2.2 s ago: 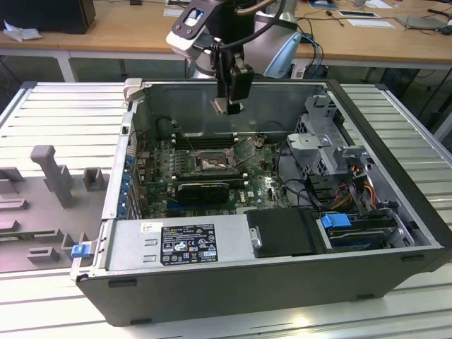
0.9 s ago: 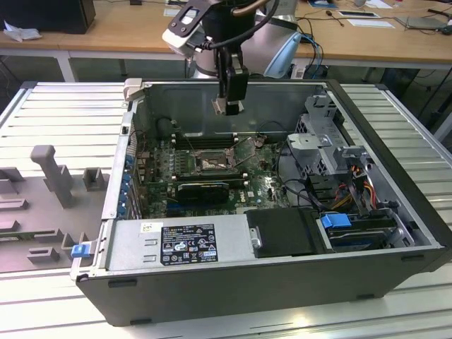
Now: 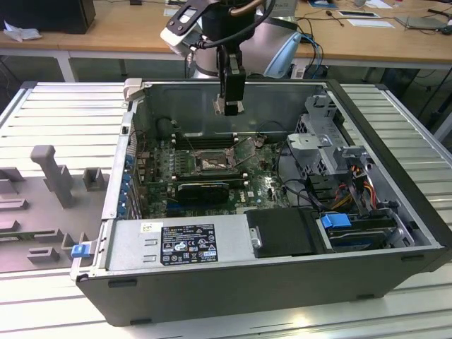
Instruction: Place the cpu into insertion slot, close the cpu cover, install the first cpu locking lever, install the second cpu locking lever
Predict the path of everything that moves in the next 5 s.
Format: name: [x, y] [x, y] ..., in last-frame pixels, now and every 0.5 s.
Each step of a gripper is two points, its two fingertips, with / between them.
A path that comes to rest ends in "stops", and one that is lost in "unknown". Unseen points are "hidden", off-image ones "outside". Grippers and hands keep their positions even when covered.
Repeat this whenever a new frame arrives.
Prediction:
square silver CPU: [228, 107] [229, 107] [229, 107] [229, 110] [229, 112] [229, 113] [228, 114] [228, 116] stops
gripper: [231, 126]/[226, 110] [230, 126]/[227, 110] [230, 127]/[228, 111] [230, 129]/[227, 113] [229, 131]/[227, 115] [229, 132]/[227, 116] [229, 133]/[227, 117] [229, 134]/[227, 118] stops

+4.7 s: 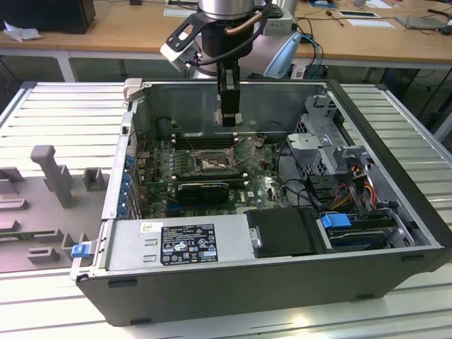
square silver CPU: [228, 118] [228, 119] [228, 120] [228, 121] [227, 122] [227, 123] [227, 124] [227, 125] [227, 126] stops
gripper: [229, 136]/[227, 121] [229, 137]/[227, 121] [229, 138]/[227, 122] [229, 139]/[227, 123] [229, 140]/[227, 124] [229, 141]/[227, 125] [229, 141]/[227, 126] [228, 142]/[227, 127] [228, 143]/[226, 127] stops

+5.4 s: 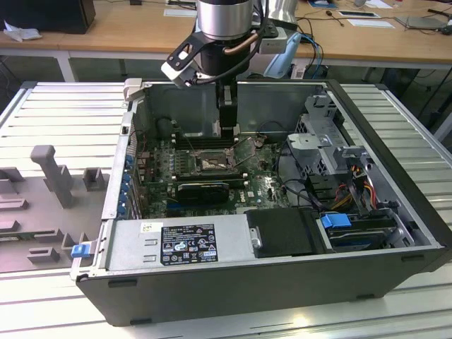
square silver CPU: [226, 130] [226, 131] [226, 133] [226, 134] [225, 135] [225, 136] [225, 137] [225, 138] stops
gripper: [227, 148]/[226, 132] [227, 149]/[226, 133] [227, 151]/[225, 135] [227, 152]/[225, 136] [227, 153]/[225, 137] [227, 154]/[225, 138] [227, 155]/[225, 139] [227, 156]/[225, 140] stops

